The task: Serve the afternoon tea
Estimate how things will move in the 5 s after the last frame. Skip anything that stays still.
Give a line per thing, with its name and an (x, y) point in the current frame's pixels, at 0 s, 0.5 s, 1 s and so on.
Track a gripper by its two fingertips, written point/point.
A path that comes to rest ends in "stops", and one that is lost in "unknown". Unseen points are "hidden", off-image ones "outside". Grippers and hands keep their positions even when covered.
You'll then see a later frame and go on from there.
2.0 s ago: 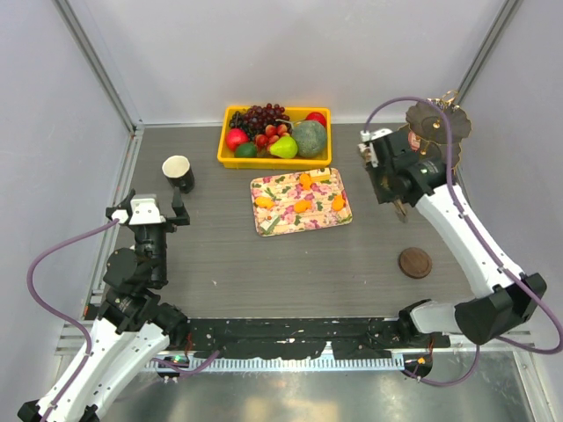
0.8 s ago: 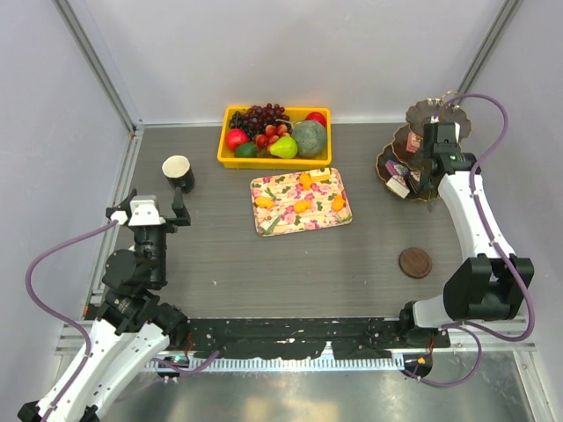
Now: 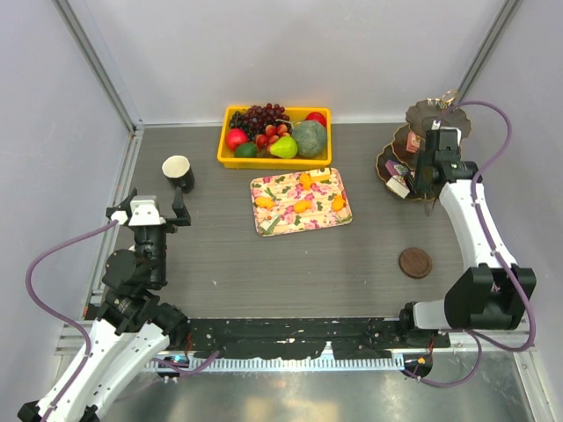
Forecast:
metal tongs: (432, 181) (395, 204) (315, 232) (282, 247) (294, 246) (310, 242) (309, 234) (315, 224) (362, 206) (407, 189) (410, 181)
robot's right gripper: (424, 187)/(441, 189) (381, 204)/(395, 204) (309, 243)/(320, 237) (278, 259)/(287, 252) (294, 256)/(303, 248) (315, 254)/(325, 246) (310, 248)/(322, 237) (307, 239)/(315, 232) (334, 220)/(341, 215) (407, 193)/(417, 191) (414, 188)/(423, 185)

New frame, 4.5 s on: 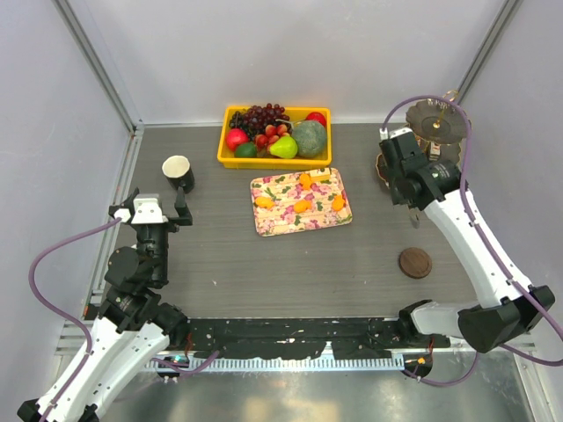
metal tongs: (407, 189) (410, 182) (411, 177) (411, 177) (411, 177) (397, 181) (353, 186) (346, 188) (340, 199) (337, 204) (339, 197)
yellow cake slice: (319, 175) (319, 175) (319, 175) (319, 175) (319, 175) (319, 175) (319, 175) (317, 176) (312, 178) stops
robot's right gripper: (403, 195)/(413, 192) (413, 188)/(423, 186) (414, 186)/(425, 182) (411, 187)/(424, 183) (410, 187)/(426, 182) (393, 189)/(410, 183) (346, 195)/(360, 188) (343, 199)/(356, 192) (338, 207)/(349, 201) (336, 217)/(348, 210) (342, 206)/(354, 197)

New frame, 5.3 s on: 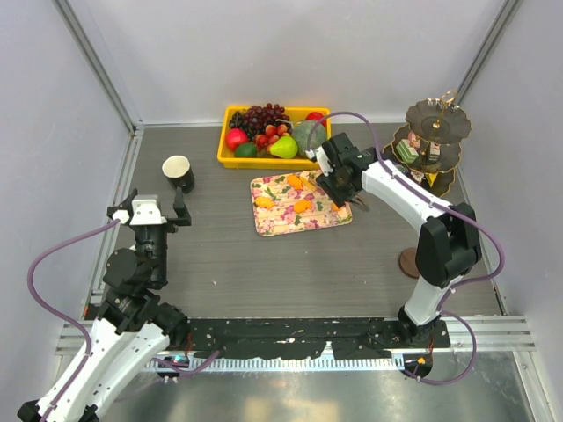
metal tongs: (337, 193) (346, 193) (356, 193) (396, 192) (429, 188) (429, 184) (428, 183) (428, 181) (425, 187) (392, 208) (353, 220)
yellow cake slice: (309, 181) (319, 175) (329, 169) hidden hidden hidden hidden hidden hidden (423, 160) (423, 160)
robot's right gripper: (339, 204)/(350, 194) (335, 203)/(343, 195) (351, 205)/(359, 200) (406, 207)/(417, 205) (431, 198)/(443, 197) (428, 193)/(439, 192) (423, 191)/(434, 190) (421, 192)/(436, 191) (423, 188)/(441, 188) (371, 218)/(387, 213) (346, 231)/(363, 226)

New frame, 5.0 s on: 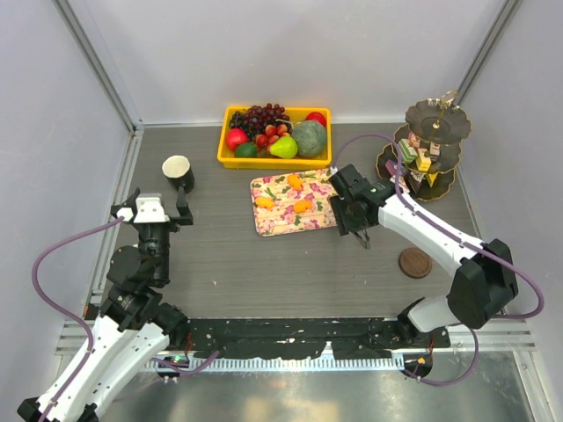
metal tongs: (351, 220) (348, 223) (343, 223) (349, 193) (411, 160) (424, 150) (426, 151) (385, 177) (331, 210) (326, 214) (323, 223)
orange fish-shaped pastry: hidden hidden hidden (330, 163) hidden hidden (423, 119) stops
robot's right gripper: (346, 231)/(362, 226) (344, 235)/(358, 230) (342, 235)/(353, 230) (346, 204)/(358, 199) (410, 163)/(424, 162) (417, 156)/(432, 155) (417, 152)/(436, 151) (363, 181)/(379, 176) (327, 220)/(340, 213) (321, 226)/(333, 217) (322, 236)/(333, 227)

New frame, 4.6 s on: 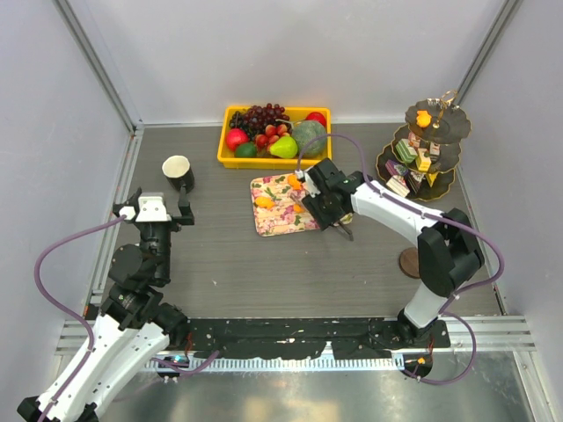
metal tongs: (325, 215) (323, 226) (320, 224) (316, 223) (315, 220) (349, 198) (411, 163) (456, 156) (455, 149) (452, 148) (422, 161)
orange fish-shaped pastry: (302, 207) (297, 211) hidden hidden hidden hidden (401, 127) (462, 118) (460, 114) (449, 116) (445, 118)
robot's right gripper: (321, 227)/(333, 218) (321, 237)/(333, 228) (322, 236)/(334, 226) (318, 234)/(330, 223) (320, 231)/(328, 222) (333, 209)/(342, 200) (410, 168)/(425, 165) (449, 165)/(464, 167) (443, 156)/(456, 159) (440, 150)/(460, 155) (436, 159)/(451, 162)

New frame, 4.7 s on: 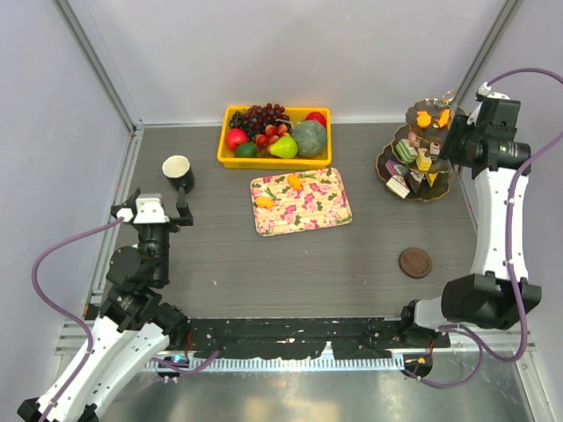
metal tongs: (452, 151) (394, 171) (337, 191) (316, 196) (313, 197) (310, 199) (350, 176) (394, 161) (431, 160) (410, 163) (387, 167)
robot's right gripper: (444, 152)/(462, 157) (390, 168)/(404, 168) (325, 208)/(337, 203) (310, 200)/(322, 193) (303, 202)/(315, 194) (309, 207)/(316, 201) (334, 190)/(341, 185) (413, 160)/(424, 158) (429, 165)/(443, 162) (423, 165)/(440, 163) (423, 156)/(443, 154)

